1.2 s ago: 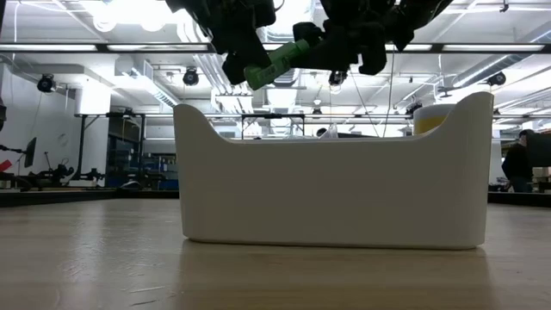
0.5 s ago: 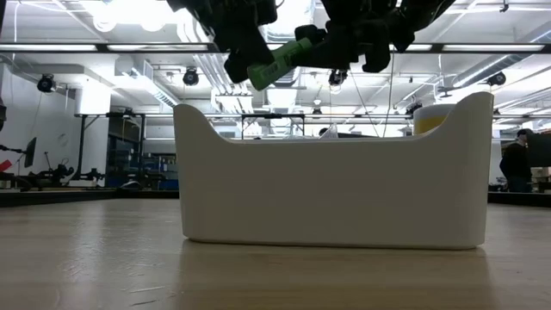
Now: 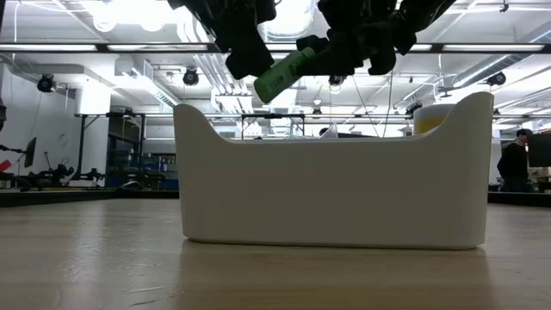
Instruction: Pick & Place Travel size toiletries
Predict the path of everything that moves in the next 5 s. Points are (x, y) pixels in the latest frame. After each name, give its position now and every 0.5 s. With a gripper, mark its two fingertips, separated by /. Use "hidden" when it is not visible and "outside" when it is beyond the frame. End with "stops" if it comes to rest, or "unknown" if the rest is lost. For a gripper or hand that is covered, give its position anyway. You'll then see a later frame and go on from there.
small green bottle: (282, 75) (293, 95) (296, 89) (300, 126) hidden hidden hidden hidden hidden hidden hidden
robot's left gripper: (274, 80)/(271, 66) (265, 56)/(263, 47) (244, 66)/(241, 59) (229, 92)/(226, 84) (223, 104)/(219, 97) (223, 105)/(219, 98) (223, 105)/(219, 98) (223, 105)/(219, 98) (223, 105)/(219, 98) (223, 81)/(213, 72) (222, 77)/(213, 68)
robot's right gripper: (298, 69)/(291, 69) (302, 89)/(299, 90) (303, 83)/(302, 83) (307, 115)/(307, 115) (299, 140)/(300, 140) (303, 160)/(303, 160) (305, 162)/(305, 162) (306, 158)/(306, 159) (311, 120)/(311, 124) (341, 105)/(341, 113) (377, 101)/(377, 111)

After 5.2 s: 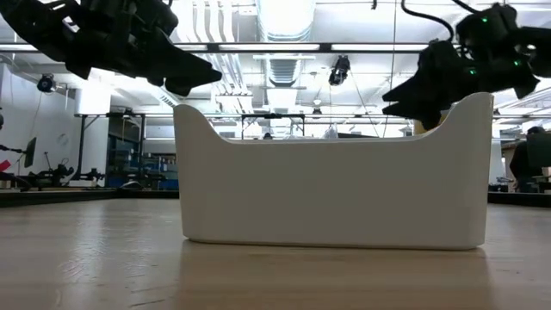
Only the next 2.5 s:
robot's left gripper: (222, 77)/(213, 68) (209, 71)/(201, 63) (184, 71)/(175, 61) (171, 76)/(161, 66) (170, 89)/(160, 81) (170, 88)/(160, 80)
robot's right gripper: (381, 98)/(381, 109) (398, 130)/(397, 146) (409, 101)/(401, 119) (425, 88)/(407, 105) (473, 69)/(427, 90) (482, 70)/(436, 89)

